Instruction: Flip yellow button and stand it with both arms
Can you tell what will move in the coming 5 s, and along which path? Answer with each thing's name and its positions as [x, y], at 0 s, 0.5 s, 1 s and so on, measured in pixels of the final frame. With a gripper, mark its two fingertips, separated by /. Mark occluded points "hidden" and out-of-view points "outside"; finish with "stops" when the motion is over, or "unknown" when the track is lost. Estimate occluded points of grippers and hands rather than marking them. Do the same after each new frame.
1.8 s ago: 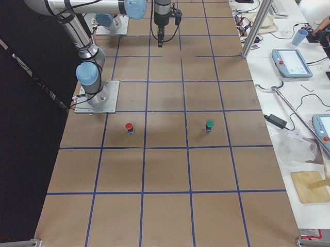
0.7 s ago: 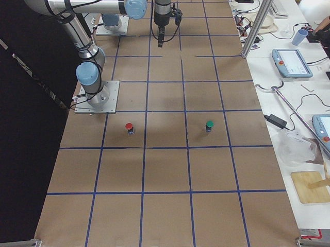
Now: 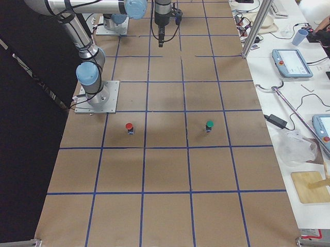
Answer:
robot's left gripper: outside outside/[163, 1] outside/[163, 3] [166, 2]/[161, 5] [166, 2]/[160, 5] [166, 3]/[161, 6] [165, 4]/[163, 5] [165, 2]/[163, 4] outside outside outside
robot's right gripper: [161, 36]/[161, 47] [161, 36]/[161, 47] [161, 36]/[161, 47] [161, 36]/[161, 47] [161, 36]/[161, 47] [162, 36]/[161, 47] [162, 36]/[161, 47] [162, 36]/[162, 47] [163, 38]/[161, 48] [164, 34]/[159, 47] [176, 21]/[163, 31]

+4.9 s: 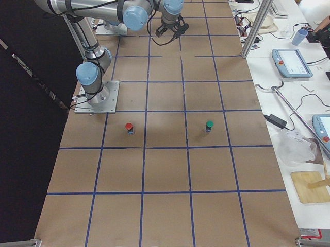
robot's right gripper: [174, 23]/[162, 33] [185, 15]/[170, 20] [188, 6]/[172, 8] outside outside outside outside outside outside outside [188, 0]/[181, 1]

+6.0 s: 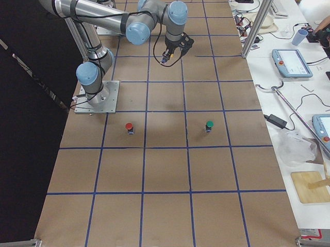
yellow push button: [164, 60] [166, 82] [168, 104] [170, 126] stops
robot's right gripper: [172, 53]/[168, 59] [172, 83]/[170, 89] [172, 103]/[171, 109] [171, 119]/[172, 126] [171, 120]/[172, 127] [170, 120]/[170, 126] [170, 119]/[170, 127] [170, 118]/[170, 129] [167, 105]/[167, 120] [173, 72]/[170, 85] [167, 38]/[163, 48]

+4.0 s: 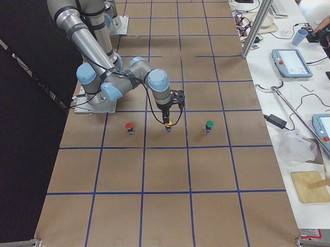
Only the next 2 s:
robot's right gripper: [167, 107]/[167, 122] [172, 75]/[170, 88] [167, 39]/[164, 50] [164, 34]/[162, 44] [166, 37]/[162, 48]

